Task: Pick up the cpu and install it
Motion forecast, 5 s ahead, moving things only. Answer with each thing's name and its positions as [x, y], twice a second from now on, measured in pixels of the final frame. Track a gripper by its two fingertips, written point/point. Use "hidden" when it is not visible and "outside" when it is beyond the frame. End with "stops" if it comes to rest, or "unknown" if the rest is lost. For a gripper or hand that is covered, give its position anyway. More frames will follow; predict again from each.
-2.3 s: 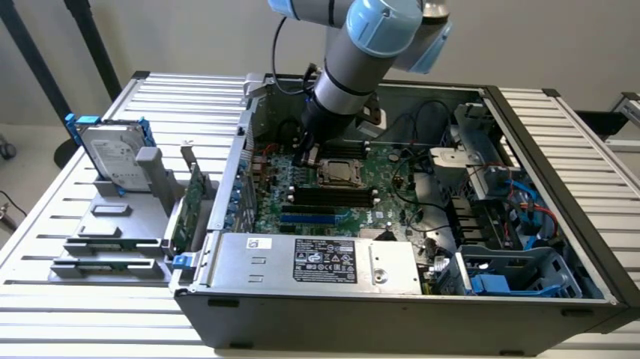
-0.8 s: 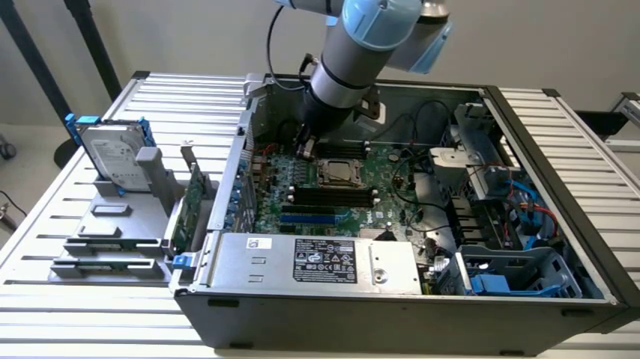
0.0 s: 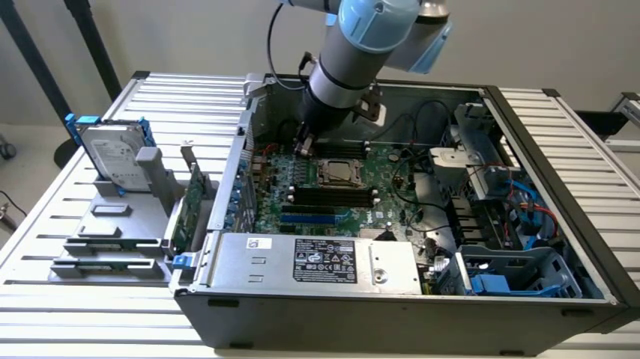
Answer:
gripper: [298, 152]/[298, 152] [298, 149]/[298, 149] [296, 145]/[296, 145] [293, 143]/[293, 143] [294, 141]/[294, 141] [296, 139]/[296, 138] [298, 136]/[298, 136] [300, 133]/[300, 133] [301, 132]/[301, 131] [304, 131]/[304, 130] [309, 131]/[309, 131]

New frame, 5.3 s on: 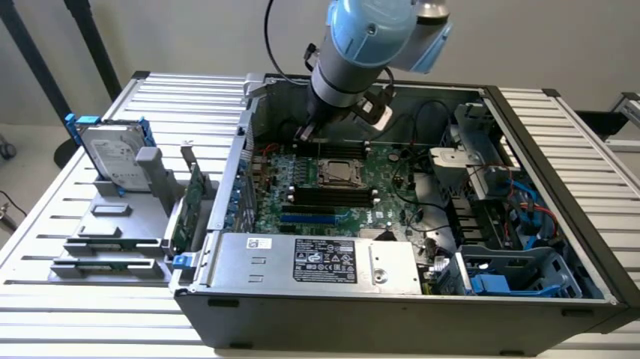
metal CPU socket lever: [319, 144] [324, 145] [328, 147] stops
gripper: [312, 131]/[312, 131] [316, 132]/[317, 132] [318, 135]/[318, 135] [318, 139]/[318, 139] [319, 143]/[319, 142] [319, 147]/[319, 147] stops

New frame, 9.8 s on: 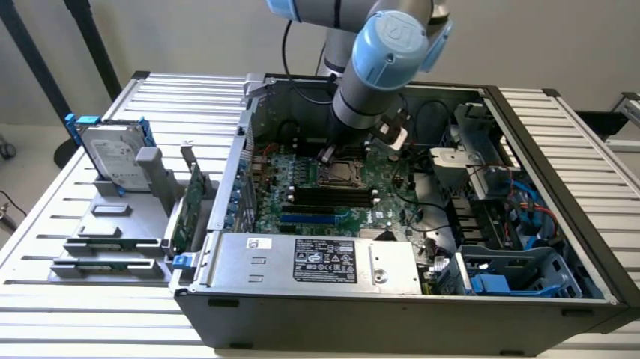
gripper: [331, 155]/[331, 154] [332, 155]/[332, 155] [333, 155]/[333, 155] [334, 155]/[334, 155] [335, 156]/[335, 155] [335, 156]/[335, 155] [336, 156]/[336, 155] [338, 156]/[338, 156] [340, 156]/[340, 156] stops

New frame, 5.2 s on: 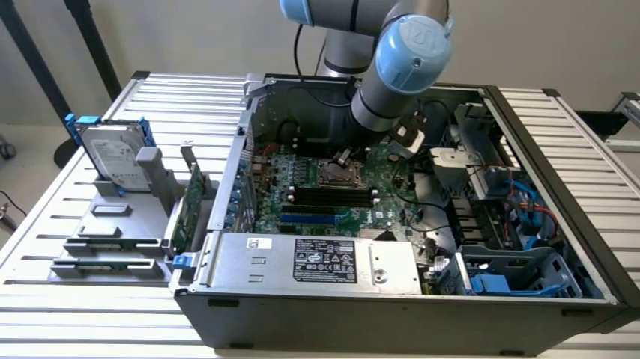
gripper: [345, 157]/[345, 156] [345, 157]/[345, 157] [345, 157]/[345, 157] [345, 157]/[345, 157] [345, 157]/[345, 156] [345, 156]/[346, 155] [344, 154]/[344, 154] [336, 153]/[336, 153] [328, 153]/[328, 152] [324, 151]/[324, 151] [322, 151]/[323, 151]

